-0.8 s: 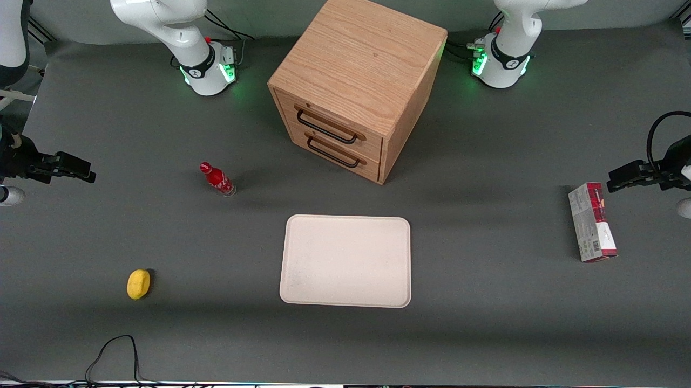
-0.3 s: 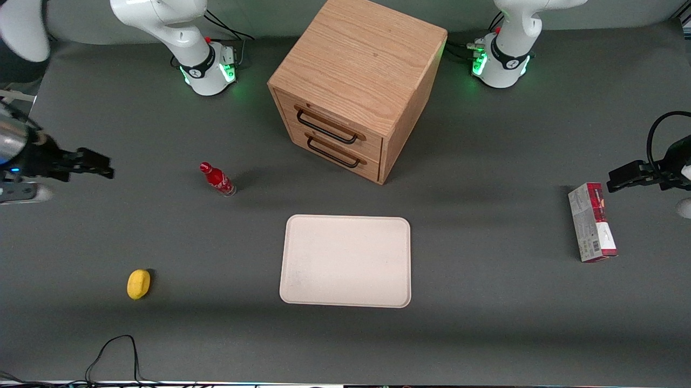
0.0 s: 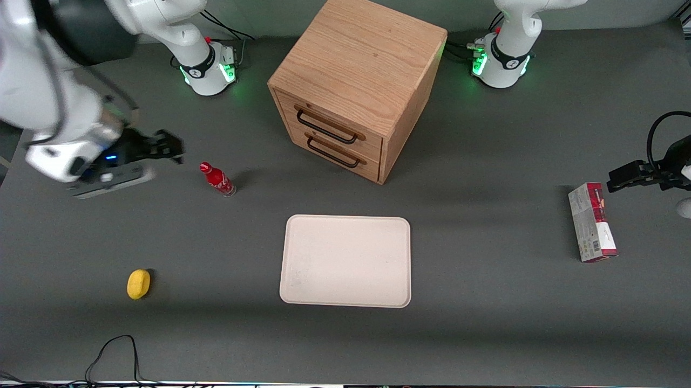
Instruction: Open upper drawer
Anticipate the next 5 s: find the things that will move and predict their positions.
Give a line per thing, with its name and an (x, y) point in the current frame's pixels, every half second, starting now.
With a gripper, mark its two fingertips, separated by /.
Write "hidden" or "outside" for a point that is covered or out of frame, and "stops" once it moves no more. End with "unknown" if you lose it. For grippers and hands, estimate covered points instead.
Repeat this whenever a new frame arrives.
wooden upper drawer with black handle: (349, 88) (349, 88) (349, 88) (349, 88) (349, 88) (349, 88) (348, 90) (342, 100) (337, 110) (329, 123) (320, 138)
gripper: (141, 172)/(181, 160) (254, 146)/(286, 123) (281, 134)/(309, 108) (294, 135)/(318, 106) (299, 150)/(322, 123) (304, 153)/(325, 126) (302, 157)/(323, 130) (304, 159)/(324, 133) (290, 179)/(312, 153) (287, 194)/(308, 168) (268, 211)/(290, 185)

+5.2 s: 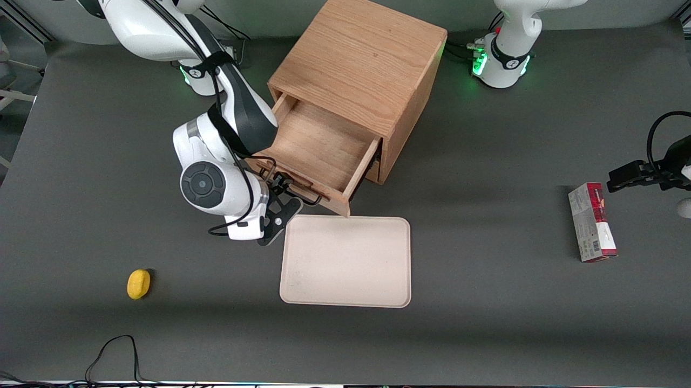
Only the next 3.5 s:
wooden upper drawer with black handle: (317, 143) (311, 153) (308, 160) stops
gripper: (265, 215)/(287, 189) (256, 224)/(279, 199) (249, 230)/(273, 205) (243, 228)/(269, 202) (183, 218)/(216, 193) (66, 215)/(107, 205) (32, 196)/(76, 193) (49, 184)/(91, 182)

